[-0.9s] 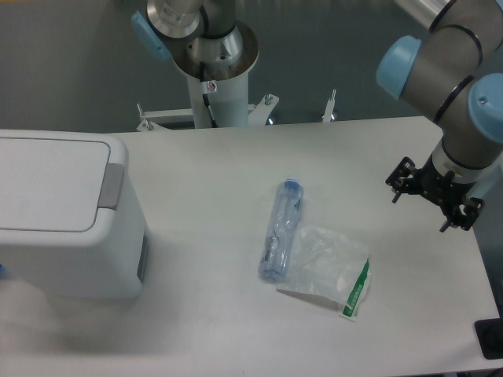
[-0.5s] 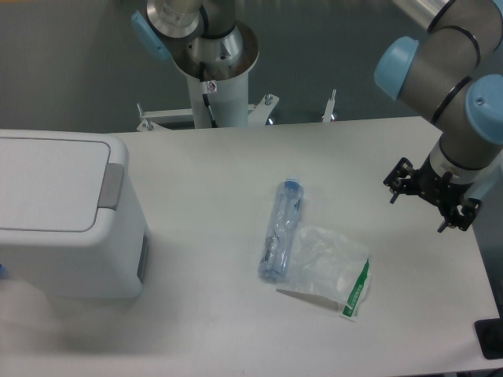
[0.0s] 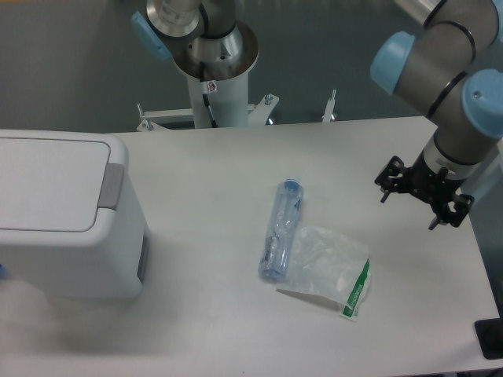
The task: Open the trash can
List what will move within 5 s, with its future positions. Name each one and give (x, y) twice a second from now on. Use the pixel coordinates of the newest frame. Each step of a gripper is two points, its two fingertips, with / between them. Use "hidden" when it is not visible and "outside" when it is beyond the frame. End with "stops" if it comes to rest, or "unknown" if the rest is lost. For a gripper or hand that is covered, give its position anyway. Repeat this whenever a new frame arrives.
gripper: (430, 233)/(386, 208) (384, 245)/(335, 229) (327, 257)/(273, 246) (262, 237)/(206, 227) (194, 218)/(135, 208) (184, 208)/(126, 197) (172, 214)/(115, 204) (171, 213)/(115, 204) (172, 215)/(115, 206) (172, 217)/(115, 207) (197, 224)/(137, 213)

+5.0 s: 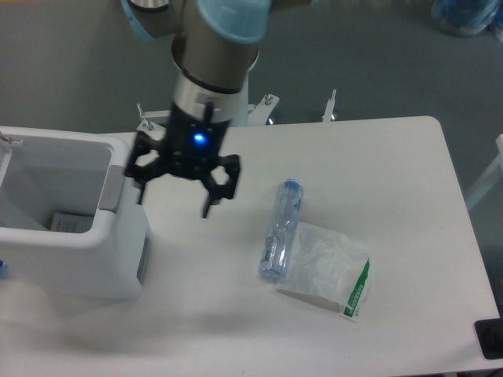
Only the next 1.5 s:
gripper: (197, 224)/(137, 213) (313, 222)/(256, 217) (401, 208)/(347, 198) (425, 219)/(376, 203)

